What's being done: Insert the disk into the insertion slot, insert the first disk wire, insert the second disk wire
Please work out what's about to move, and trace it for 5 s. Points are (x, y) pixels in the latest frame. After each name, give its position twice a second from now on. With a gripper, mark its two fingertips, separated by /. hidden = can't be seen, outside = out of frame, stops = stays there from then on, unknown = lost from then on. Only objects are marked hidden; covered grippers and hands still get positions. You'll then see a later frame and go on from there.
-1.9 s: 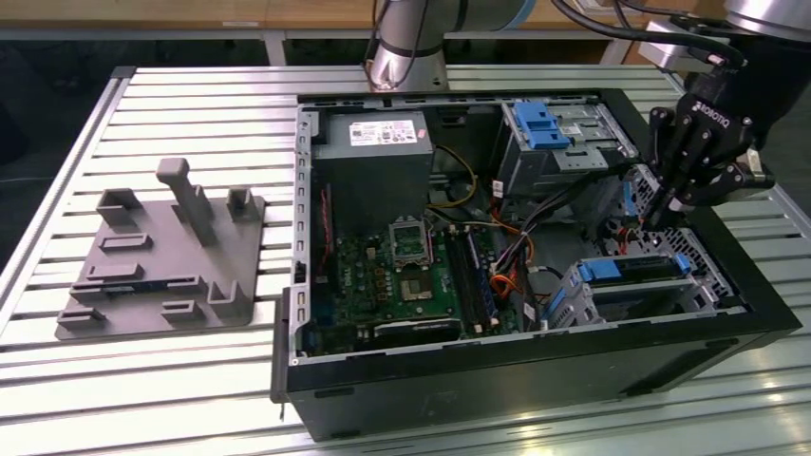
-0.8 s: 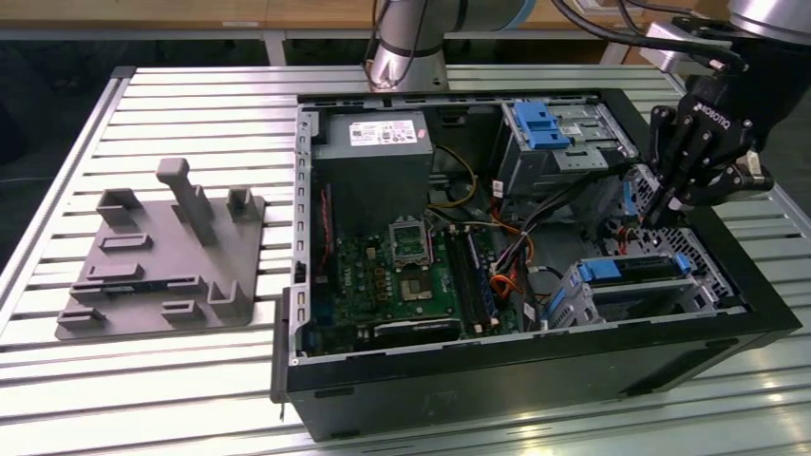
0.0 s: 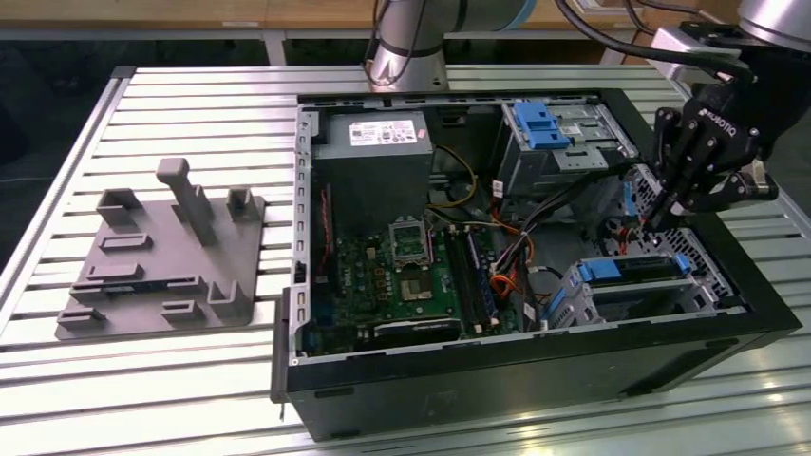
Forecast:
gripper: (655, 224)/(659, 229) (656, 224)/(659, 229) (654, 222)/(657, 227) (654, 223)/(657, 228) (653, 223)/(657, 228) (654, 223)/(657, 228) (654, 224)/(658, 229) (658, 230)/(662, 235) (661, 236)/(665, 241) stops

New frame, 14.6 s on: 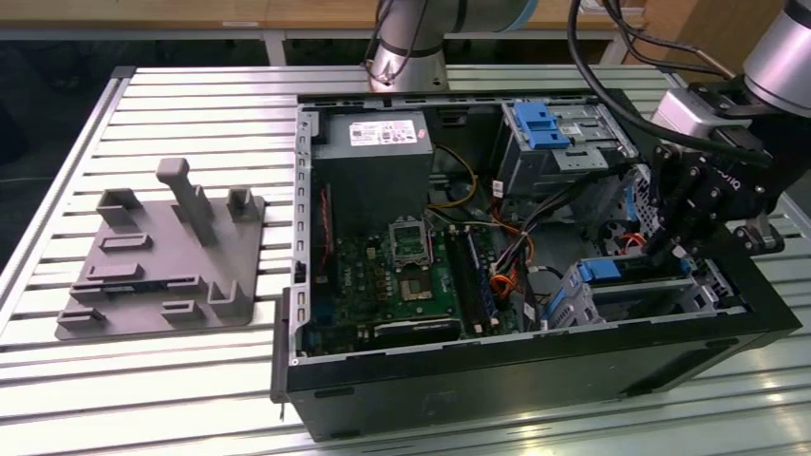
gripper: (653, 257)/(659, 266) (654, 248)/(666, 264) (661, 239)/(674, 255) (668, 231)/(681, 247) (668, 229)/(681, 246) (668, 229)/(681, 246) (668, 228)/(681, 244) (661, 218)/(674, 233) (654, 207)/(667, 221) stops

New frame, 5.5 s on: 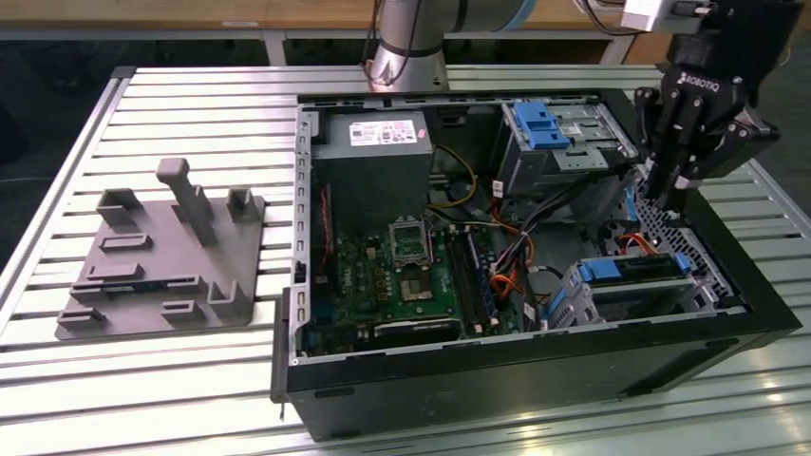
gripper: (651, 201)/(666, 211) (637, 203)/(651, 212) (627, 208)/(641, 217) (624, 213)/(638, 222) (622, 217)/(636, 225) stops

